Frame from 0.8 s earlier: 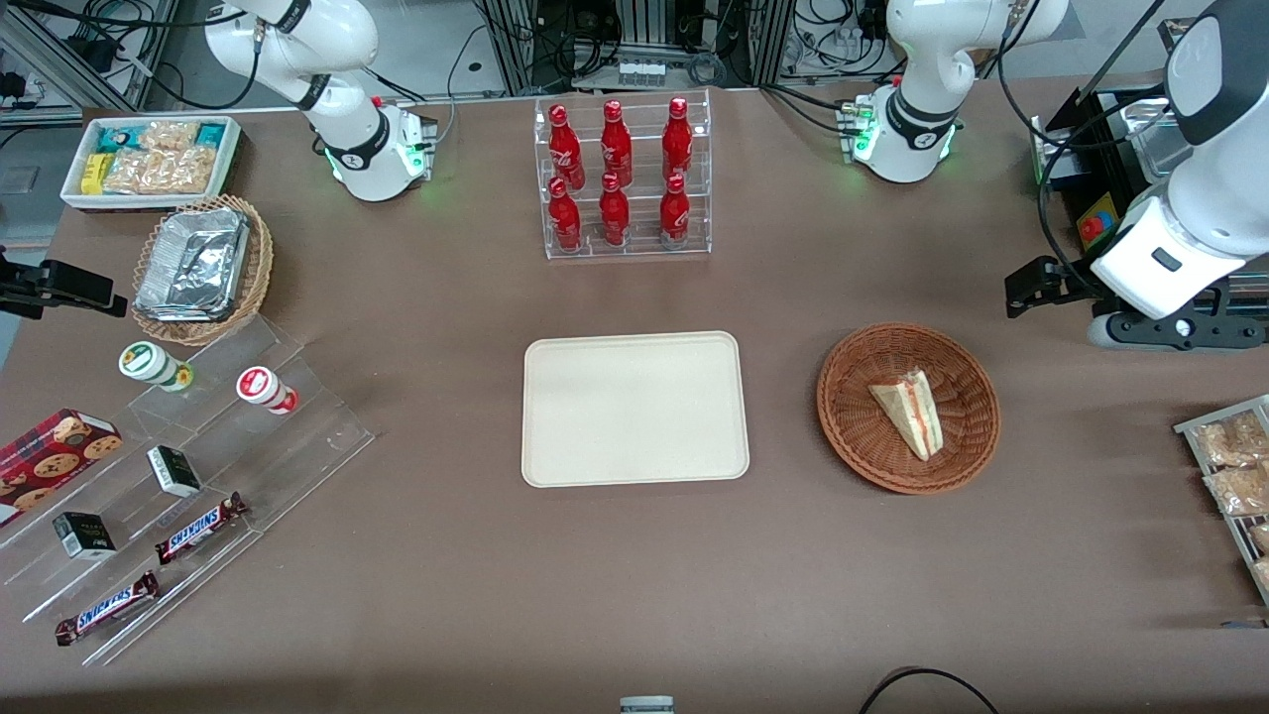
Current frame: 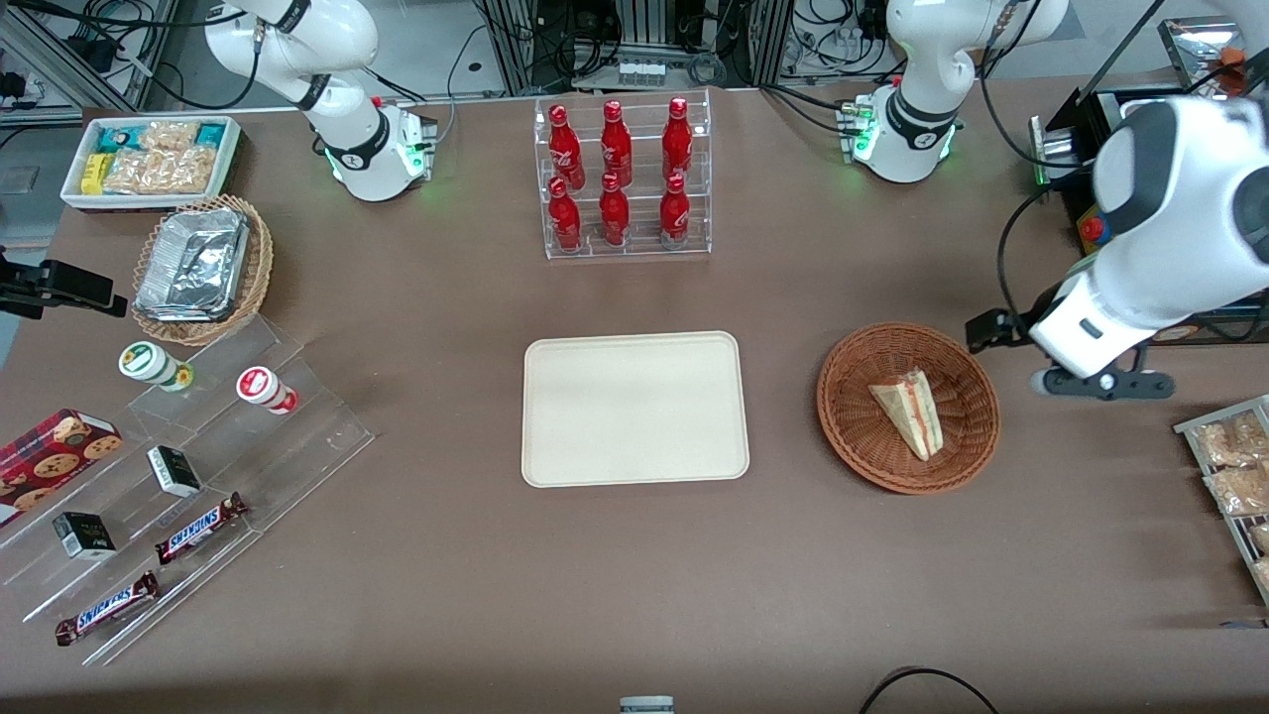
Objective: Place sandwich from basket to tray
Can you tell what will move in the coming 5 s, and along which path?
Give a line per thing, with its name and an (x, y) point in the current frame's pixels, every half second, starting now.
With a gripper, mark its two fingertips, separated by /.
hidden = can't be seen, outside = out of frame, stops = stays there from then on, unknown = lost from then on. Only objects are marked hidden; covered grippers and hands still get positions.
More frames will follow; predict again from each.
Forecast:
triangular sandwich: (910, 413) (910, 413) (910, 413) (910, 413) (910, 413) (910, 413) (921, 414) (877, 413) (795, 411) (718, 408) (640, 405)
gripper: (974, 347)/(1044, 349) (930, 376)/(992, 375) (907, 391)/(960, 376) (898, 401)/(945, 376) (894, 410)/(938, 382) (889, 411)/(925, 383) (909, 398)/(926, 388) (893, 397)/(904, 392) (761, 383)/(772, 380) (666, 383)/(677, 380) (626, 384)/(636, 381)

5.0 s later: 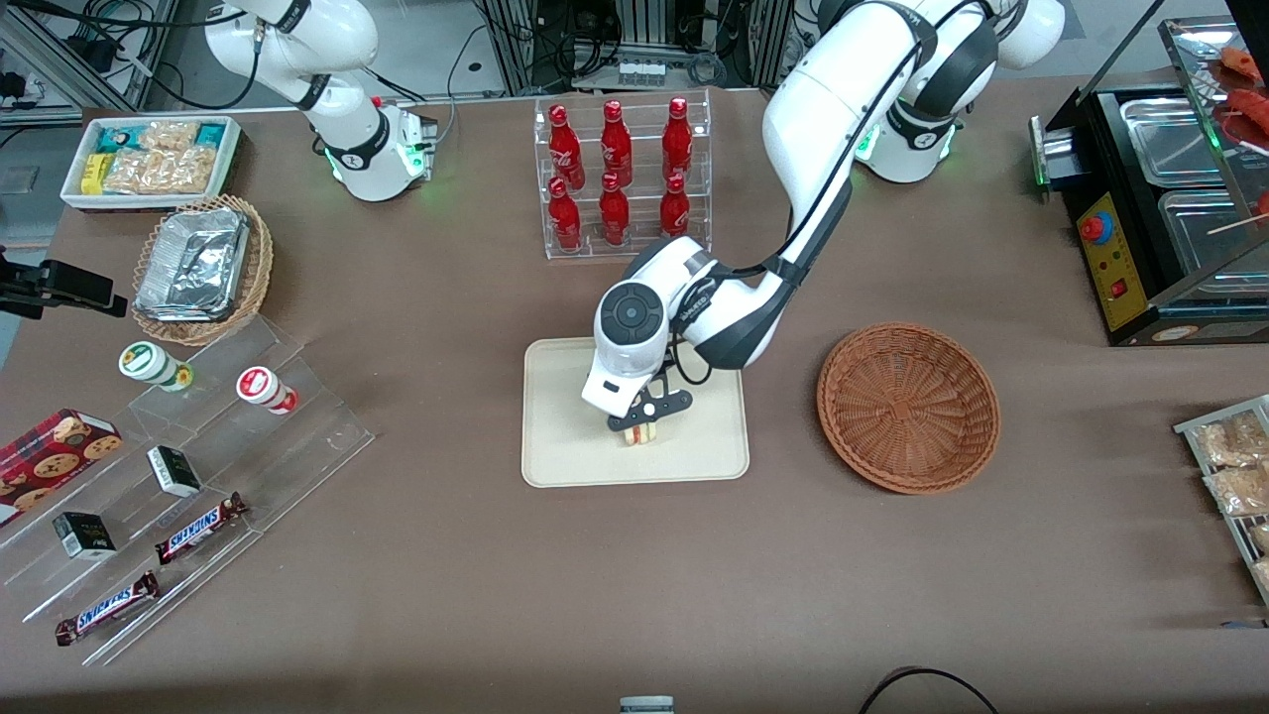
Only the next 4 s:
gripper: (627, 385)/(637, 381) (635, 390)/(645, 387) (632, 396)/(650, 389) (603, 402)/(654, 382) (628, 389)/(688, 370) (756, 421)/(823, 408) (884, 396)/(956, 395) (988, 336)/(1068, 348) (1063, 276)/(1149, 288)

